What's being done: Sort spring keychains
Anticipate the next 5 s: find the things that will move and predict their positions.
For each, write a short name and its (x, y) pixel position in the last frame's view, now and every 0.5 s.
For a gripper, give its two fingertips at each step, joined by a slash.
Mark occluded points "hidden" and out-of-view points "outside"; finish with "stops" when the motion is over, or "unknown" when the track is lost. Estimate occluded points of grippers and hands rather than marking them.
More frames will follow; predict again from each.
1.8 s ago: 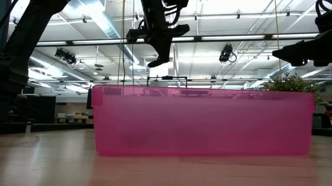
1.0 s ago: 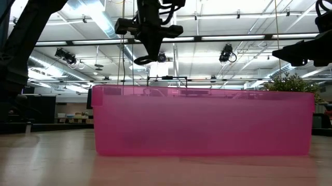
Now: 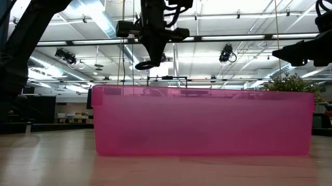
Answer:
black spring keychain: (147, 65) (146, 63) (146, 61) (146, 61) (146, 60) (146, 59) (148, 58) (149, 62) (154, 75) (156, 79) (158, 86)
left gripper: (155, 66)/(158, 66) (155, 64)/(158, 64) (155, 63)/(158, 63) (155, 63)/(158, 63) (155, 61)/(159, 62) (156, 60)/(160, 60) (158, 59)/(161, 59) (159, 63)/(162, 64) (164, 76)/(168, 76) (167, 80)/(171, 80) (169, 87)/(173, 87)

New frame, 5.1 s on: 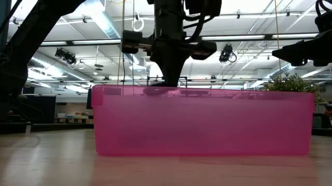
black spring keychain: (159, 88) (162, 96) (163, 96) (164, 97) hidden hidden hidden hidden hidden hidden hidden
left gripper: (170, 89)/(174, 89) (172, 97)/(176, 97) (173, 97)/(177, 97) (173, 98)/(177, 98) (177, 113)/(181, 113) (178, 124)/(183, 124) (179, 128)/(183, 128) (178, 128)/(185, 128) (174, 128)/(189, 128) (178, 125)/(197, 125) (184, 98)/(203, 98)

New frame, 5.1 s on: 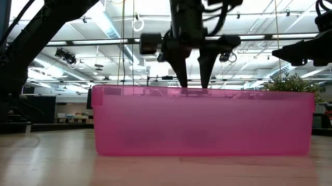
left gripper: (185, 91)/(204, 92) (192, 72)/(210, 70) (193, 65)/(209, 63) (194, 58)/(208, 55) (181, 30)/(192, 30) outside outside outside outside (135, 2)/(128, 1) (116, 14)/(107, 6)

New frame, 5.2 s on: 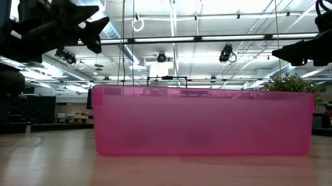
left gripper: (109, 19)/(99, 8) (108, 30)/(97, 18) (106, 37)/(96, 26) (105, 43)/(96, 33) (103, 49)/(95, 41) (102, 57)/(96, 52) stops
right gripper: (272, 54)/(272, 52) (272, 54)/(272, 52) (272, 54)/(272, 52) (272, 54)/(272, 52) (272, 54)/(272, 52) (272, 54)/(272, 52) (272, 47)/(272, 45) (277, 20)/(290, 1) (279, 15)/(292, 0) outside outside

